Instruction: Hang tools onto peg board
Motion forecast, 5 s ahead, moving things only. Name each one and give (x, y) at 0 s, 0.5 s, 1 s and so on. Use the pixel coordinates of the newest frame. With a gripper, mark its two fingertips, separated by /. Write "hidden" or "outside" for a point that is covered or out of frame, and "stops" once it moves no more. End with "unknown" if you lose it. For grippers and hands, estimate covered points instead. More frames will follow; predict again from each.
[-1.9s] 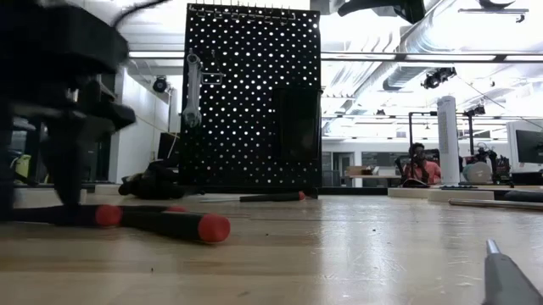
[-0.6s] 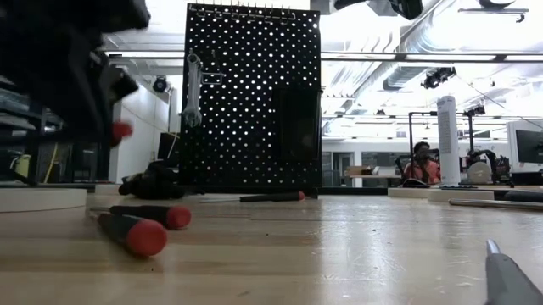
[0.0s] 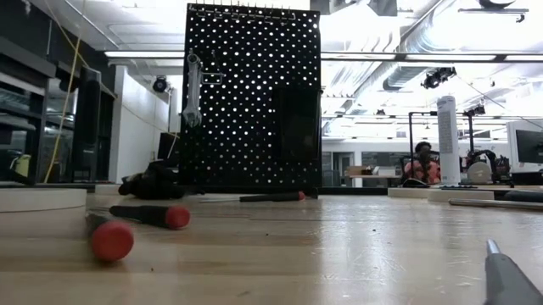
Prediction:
black screwdriver with red cap: (107, 236) (75, 240) (34, 236) (25, 235) (24, 234) (23, 234) (23, 234) (23, 234) (23, 235) (23, 237) (91, 191)
robot's left gripper: outside outside outside outside outside (194, 4)/outside (191, 11)/outside (128, 35)/outside (58, 128)/outside (102, 225)/outside (103, 216)/(90, 217)
robot's right gripper: outside outside outside outside outside (300, 43)/(300, 43) (286, 55)/(301, 61) outside/(323, 13) outside outside outside

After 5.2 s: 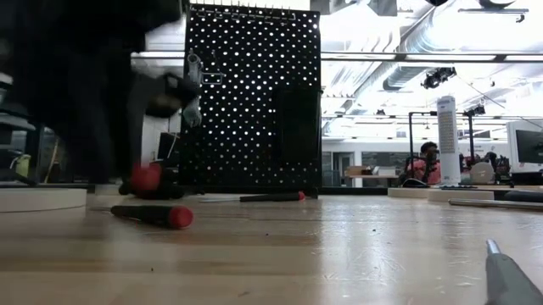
black screwdriver with red cap: (119, 172) hidden hidden (296, 25) (309, 53) (319, 88) stops
black screwdriver with red cap: (149, 214) (149, 214) (149, 214) (149, 214) (149, 214) (149, 214) (149, 214) (149, 214) (155, 214) (140, 212) (207, 126)
robot's left gripper: (128, 154)/(118, 153) outside outside outside (300, 26)/(312, 22) outside (239, 76)/(231, 60) (184, 136)/(139, 131) (186, 213)/(146, 219) (167, 228)/(161, 229) (261, 33)/(260, 30)

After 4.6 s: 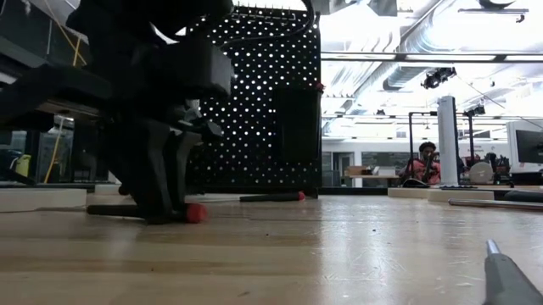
black screwdriver with red cap: (136, 212) (225, 104) (298, 21) (308, 50) (320, 85) stops
black screwdriver with red cap: (265, 197) (265, 197) (265, 197) (265, 197) (265, 197) (265, 197) (265, 197) (257, 201) (259, 143) (291, 46) (307, 31)
robot's left gripper: (167, 210)/(161, 211) outside (295, 4)/(296, 1) (301, 15)/(310, 9) (313, 17)/(325, 1) (295, 142)/(306, 138) (280, 180)/(293, 183) (274, 215)/(275, 215) (280, 158)/(281, 155) outside (308, 9)/(310, 8)

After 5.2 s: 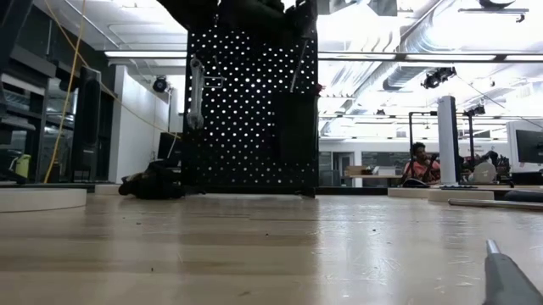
black screwdriver with red cap: (305, 46) (308, 91) stops
roll of masking tape: (34, 200) (34, 200) (34, 200) (34, 200) (22, 192) (36, 155) (96, 98) (213, 20) hidden hidden hidden
robot's left gripper: (306, 25)/(312, 21) (316, 6)/outside outside outside outside outside (106, 56)/(102, 49) (225, 2)/(225, 0) outside outside outside

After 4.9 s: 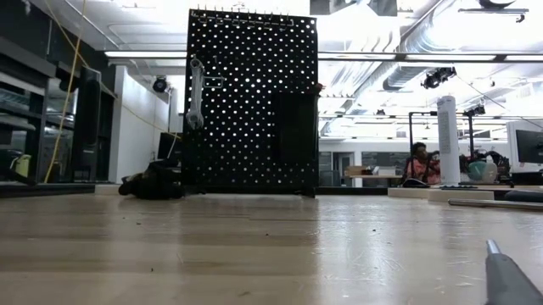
roll of masking tape: hidden hidden (172, 47) (140, 47) (144, 45) (109, 97) (94, 167) (128, 146) (158, 53) (184, 5) (204, 7)
robot's left gripper: outside (261, 12)/(262, 12) (200, 31)/(201, 30) (160, 31)/(161, 29) (165, 21)/(165, 17) (131, 55)/(130, 53) (94, 162)/(91, 159) (119, 164)/(116, 161) outside outside (217, 6)/(218, 6)

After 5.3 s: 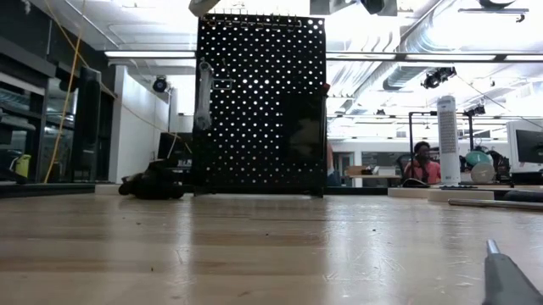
roll of masking tape: (206, 2) (218, 6) (224, 23) (224, 22) (224, 22) (225, 24) (226, 25) (225, 25) (223, 22) stops
robot's left gripper: outside outside (234, 21)/(235, 27) (232, 16)/(235, 22) (226, 8)/(228, 13) outside outside outside outside outside (214, 5)/(214, 5)

